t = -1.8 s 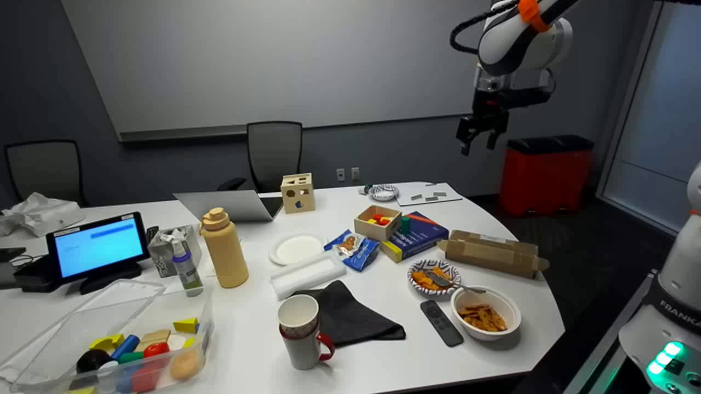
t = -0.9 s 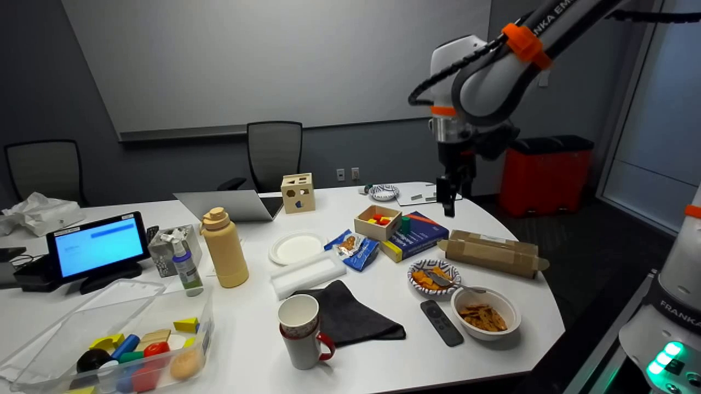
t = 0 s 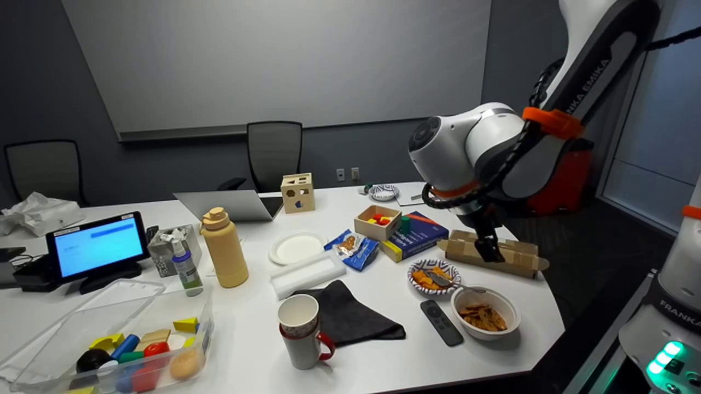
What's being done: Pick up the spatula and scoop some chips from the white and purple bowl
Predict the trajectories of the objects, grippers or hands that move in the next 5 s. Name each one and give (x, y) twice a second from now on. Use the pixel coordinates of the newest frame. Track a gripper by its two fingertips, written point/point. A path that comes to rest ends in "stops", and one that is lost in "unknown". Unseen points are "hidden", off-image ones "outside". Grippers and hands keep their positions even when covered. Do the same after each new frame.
gripper: (497, 227)/(499, 259) (502, 239)/(506, 273) (498, 260)/(503, 293) (487, 271)/(489, 304) (469, 274)/(466, 306) (465, 277)/(462, 309) (464, 285)/(463, 301) (462, 280)/(460, 296) (468, 262)/(465, 294) (473, 257)/(469, 289) (481, 238)/(469, 262)

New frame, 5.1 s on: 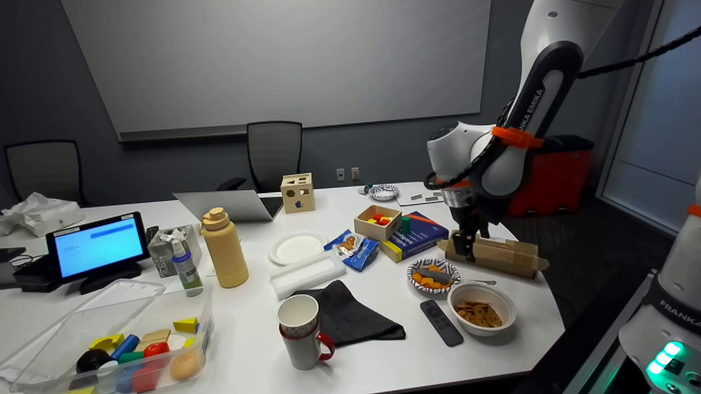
metal-handled gray spatula: (453, 278) (453, 278) (453, 278) (453, 278) (453, 278) (453, 278) (453, 278) (453, 278) (457, 276) (461, 273) (464, 264)
white and purple patterned bowl of chips: (434, 278) (434, 278) (434, 278) (434, 278) (434, 278) (434, 278) (434, 278) (434, 278) (435, 276) (441, 272) (445, 269)
orange chip: (434, 279) (434, 279) (434, 279) (434, 279) (434, 279) (434, 279) (434, 279) (434, 279) (435, 279) (442, 274) (447, 269)
gripper: (485, 238)/(472, 260) (502, 247)/(486, 262) (501, 257)/(487, 270) (506, 255)/(494, 258) (501, 261)/(487, 258) (485, 270)/(469, 269) (477, 274)/(462, 274) (479, 280)/(464, 281) (477, 287)/(470, 287) (477, 286)/(476, 286) (476, 281)/(476, 281)

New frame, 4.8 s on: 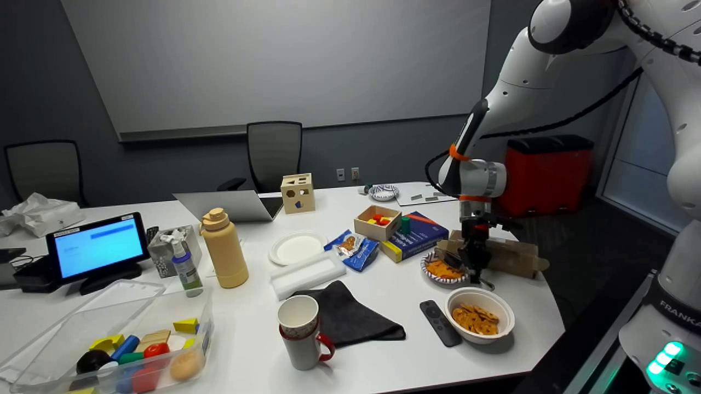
metal-handled gray spatula: (463, 270) (464, 255) (464, 244) (464, 245) (464, 251) (465, 262) (462, 268) (461, 268) (465, 271) (468, 274) (470, 276)
gripper: (477, 284)/(477, 284) (475, 268)/(475, 268) (482, 252)/(481, 252) (482, 252)/(481, 252) (483, 255)/(482, 255) (485, 270)/(484, 270) (477, 277)/(476, 277) (474, 276)/(473, 276) (486, 275)/(486, 275) (491, 278)/(490, 278) (487, 275)/(486, 275)

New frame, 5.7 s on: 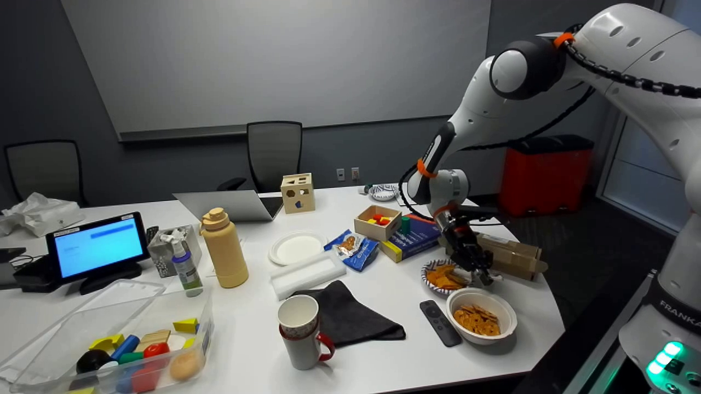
metal-handled gray spatula: (472, 278) (471, 275) (470, 274) (476, 279) (483, 285) (473, 287) (469, 285) (485, 283) (487, 287) (472, 288) (461, 282)
white and purple patterned bowl of chips: (447, 278) (448, 279) (448, 280) (449, 282) (453, 288) (448, 286) (445, 283) (445, 283) (444, 281) (431, 279) (427, 277)
orange chip: (448, 280) (495, 292) (524, 299) stops
gripper: (492, 283)/(491, 283) (495, 280)/(494, 280) (488, 279)/(487, 279) (496, 284)/(495, 284) (505, 290)/(504, 290) (492, 295)/(491, 295) (487, 293)/(486, 293) (507, 286)/(506, 286) (509, 294)/(508, 294) (492, 299)/(491, 299) (480, 291)/(479, 291)

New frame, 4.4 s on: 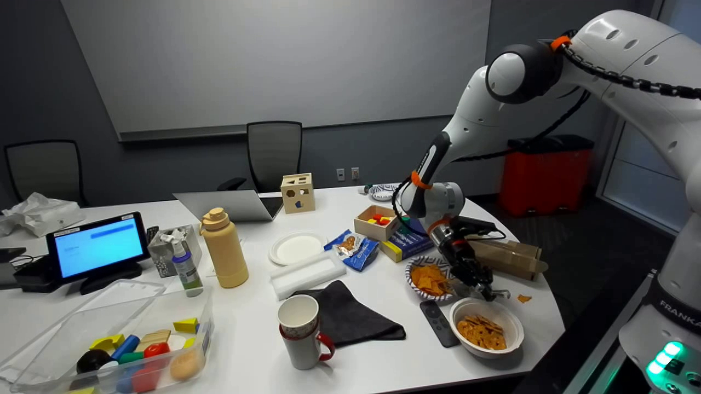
metal-handled gray spatula: (474, 289) (462, 283) (457, 280) (454, 280) (450, 284) (444, 284) (443, 281) (455, 289) (459, 299) (461, 305) (463, 310)
white and purple patterned bowl of chips: (432, 279) (427, 277) (427, 277) (427, 277) (424, 276) (416, 275) stops
white bowl of crackers: (486, 327) (486, 327) (486, 327) (486, 327) (486, 327) (486, 327) (486, 327) (486, 329) (486, 333) (488, 338) (490, 343)
gripper: (495, 299)/(494, 299) (483, 293)/(482, 293) (473, 286)/(472, 285) (475, 288)/(474, 288) (471, 293)/(470, 293) (460, 296)/(459, 296) (458, 292)/(458, 292) (476, 301)/(475, 301) (480, 311)/(480, 312) (481, 306)/(478, 308) (483, 298)/(473, 306)

